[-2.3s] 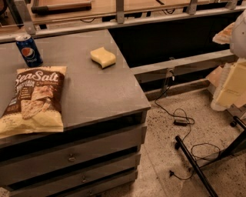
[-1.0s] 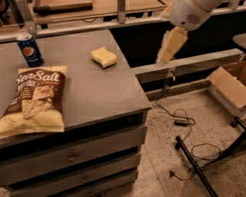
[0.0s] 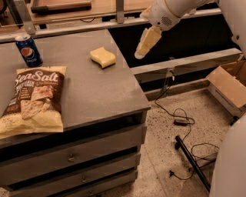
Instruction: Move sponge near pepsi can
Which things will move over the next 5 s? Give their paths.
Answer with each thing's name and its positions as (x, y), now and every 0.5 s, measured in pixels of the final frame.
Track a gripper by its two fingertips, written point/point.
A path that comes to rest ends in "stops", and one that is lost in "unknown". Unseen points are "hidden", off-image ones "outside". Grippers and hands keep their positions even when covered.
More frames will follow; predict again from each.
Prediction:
robot gripper: (138, 57)/(141, 16) (128, 58)/(132, 21) (118, 59)/(124, 27) (109, 61)/(116, 32) (106, 66)/(113, 38) (105, 70)/(111, 44) (104, 70)/(109, 48) (103, 68)/(106, 52) stops

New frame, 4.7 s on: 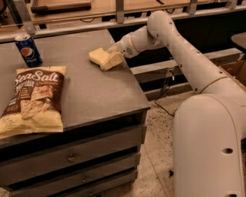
yellow sponge: (102, 58) (100, 50) (97, 37) (93, 31) (83, 34) (74, 36) (66, 35) (62, 37) (60, 41) (57, 46) (56, 48)
robot gripper: (103, 68)/(106, 53) (102, 61)/(104, 45) (101, 48)/(101, 31) (97, 44)/(96, 25) (89, 46)/(87, 28) (80, 48)/(78, 30) (71, 47)/(71, 29) (66, 49)/(67, 32) (63, 52)/(65, 35) (61, 56)/(63, 40) (59, 59)/(62, 43)

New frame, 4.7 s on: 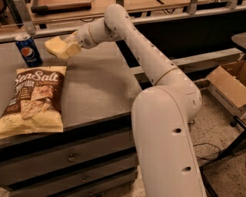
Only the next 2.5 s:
yellow sponge: (57, 47) (55, 49) (57, 52) (60, 55) stops
robot gripper: (60, 57)/(63, 42) (59, 59)/(61, 44) (57, 61)/(62, 42) (56, 62)/(65, 36) (59, 57)/(70, 24) (61, 50)/(73, 15)

